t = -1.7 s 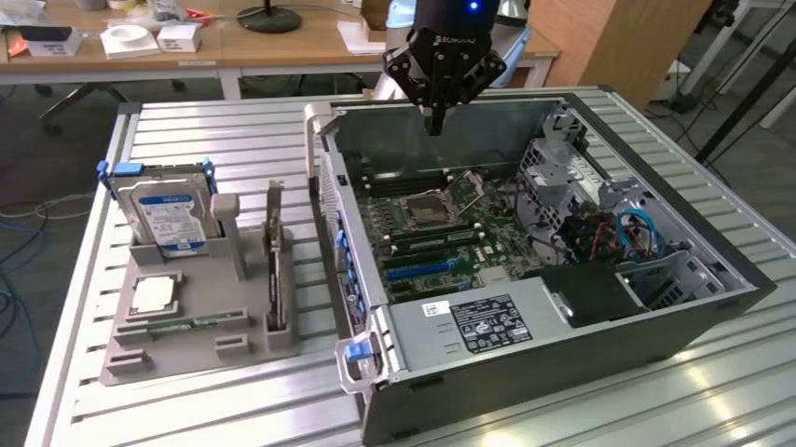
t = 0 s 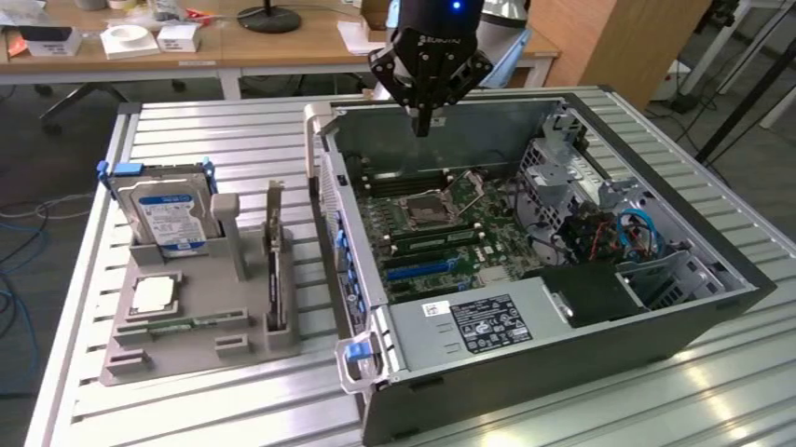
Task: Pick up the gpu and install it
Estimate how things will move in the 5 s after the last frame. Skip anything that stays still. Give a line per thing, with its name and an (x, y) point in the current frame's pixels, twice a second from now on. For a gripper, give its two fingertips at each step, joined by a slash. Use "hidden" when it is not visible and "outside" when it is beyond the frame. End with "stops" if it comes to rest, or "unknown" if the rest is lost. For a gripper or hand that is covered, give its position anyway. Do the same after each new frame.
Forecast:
gripper: (418, 136)/(417, 136) (412, 136)/(412, 136) (406, 137)/(406, 137) (401, 137)/(401, 137) (396, 138)/(396, 138) (390, 138)/(390, 139) (385, 139)/(385, 139) (379, 140)/(379, 140) (372, 140)/(372, 140) (364, 141)/(364, 141) (357, 142)/(357, 142)

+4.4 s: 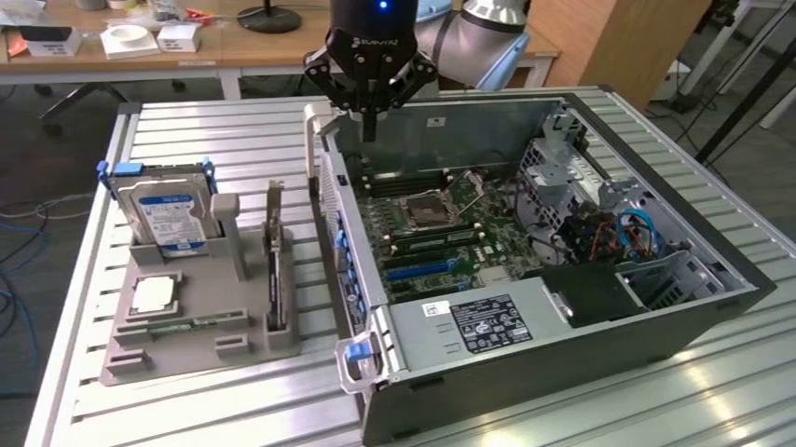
gripper: (366, 141)/(365, 141) (359, 142)/(358, 142) (352, 143)/(352, 143) (345, 143)/(345, 143) (338, 144)/(338, 144) (332, 145)/(332, 145) (325, 145)/(325, 145) (319, 146)/(319, 146) (312, 147)/(312, 147) (306, 147)/(306, 147) (300, 148)/(300, 148)

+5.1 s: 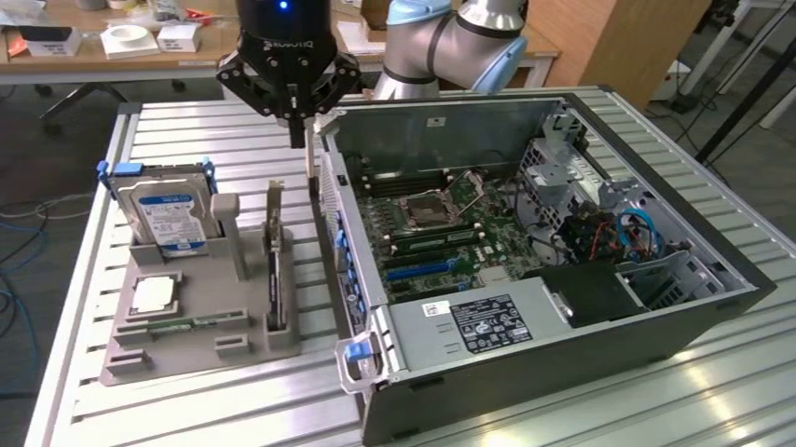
gripper: (299, 148)/(299, 148) (290, 149)/(290, 149) (285, 149)/(285, 149) (285, 149)/(285, 149) (280, 150)/(280, 150) (276, 150)/(276, 150) (274, 150)/(274, 150) stops

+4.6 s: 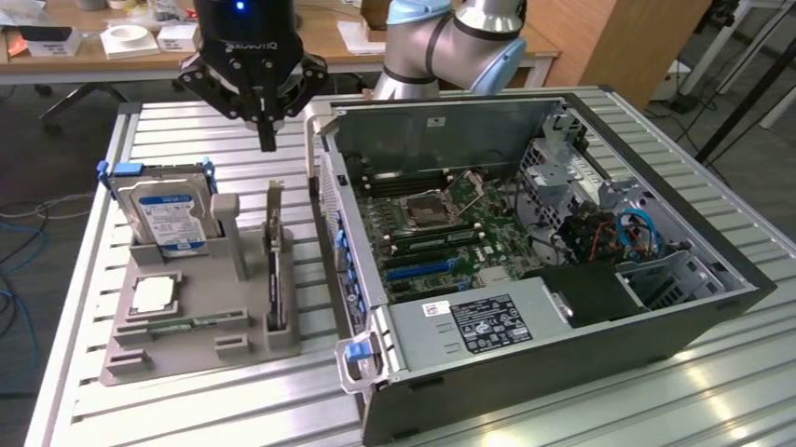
gripper: (270, 151)/(270, 151) (270, 154)/(270, 154) (270, 155)/(270, 155) (269, 156)/(269, 156) (267, 157)/(267, 157) (265, 158)/(265, 158) (262, 159)/(262, 159) (259, 160)/(259, 160) stops

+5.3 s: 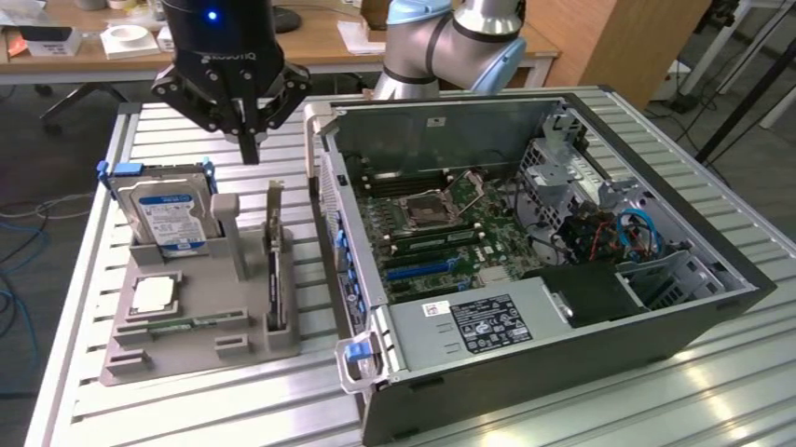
gripper: (253, 164)/(253, 164) (252, 166)/(252, 166) (252, 167)/(252, 167) (251, 168)/(251, 168) (251, 169)/(251, 169) (251, 169)/(251, 169) (251, 169)/(251, 169) (259, 168)/(243, 169) (264, 168)/(237, 169) (265, 170)/(238, 172) (265, 175)/(238, 177)

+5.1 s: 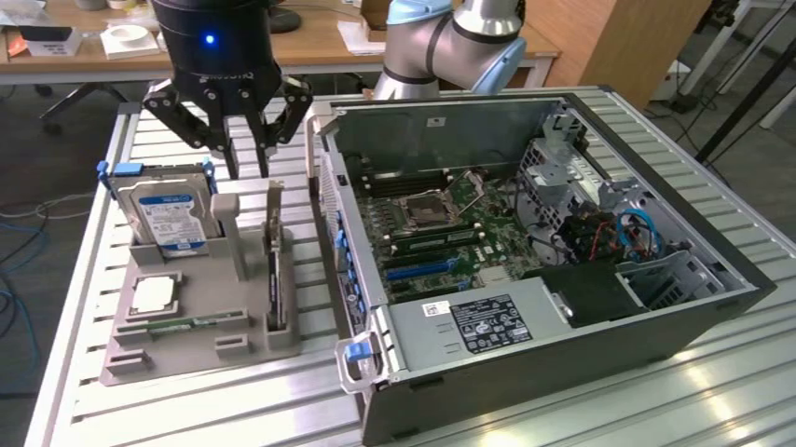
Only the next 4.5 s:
gripper: (265, 177)/(238, 178) (265, 181)/(239, 183) (265, 184)/(239, 186) (266, 188)/(239, 189) (266, 191)/(240, 193) (266, 193)/(241, 195) (267, 195)/(241, 197) (267, 197)/(242, 199) stops

